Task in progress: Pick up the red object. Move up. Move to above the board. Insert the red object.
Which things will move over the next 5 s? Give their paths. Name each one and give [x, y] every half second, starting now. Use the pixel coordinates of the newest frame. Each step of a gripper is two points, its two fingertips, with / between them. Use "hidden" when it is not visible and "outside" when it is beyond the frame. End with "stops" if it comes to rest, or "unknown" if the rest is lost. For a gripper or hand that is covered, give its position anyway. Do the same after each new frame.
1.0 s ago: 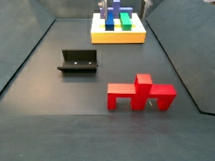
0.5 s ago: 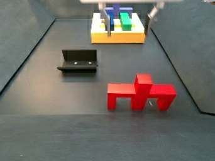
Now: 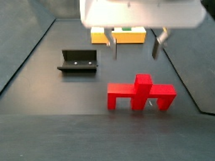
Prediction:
red three-legged block: [141, 92] [141, 92] [142, 92] [143, 92] [144, 92] [145, 91] [147, 86] [151, 77] [153, 55] [152, 10] hidden
gripper: [115, 57]/[152, 57] [122, 77]/[160, 77] [124, 81]/[160, 82] [124, 85]/[160, 85] [135, 84]/[151, 84] [136, 84]/[152, 84] [137, 84]/[153, 85] [140, 75]/[158, 76] [154, 28]/[178, 29] outside outside

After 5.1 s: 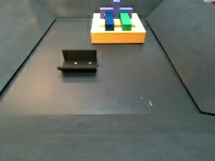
red three-legged block: hidden hidden hidden hidden [119, 4] [118, 8] [118, 11] [118, 15] stops
gripper: outside outside outside outside outside outside [114, 2]/[123, 2] [113, 8]/[122, 7] stops

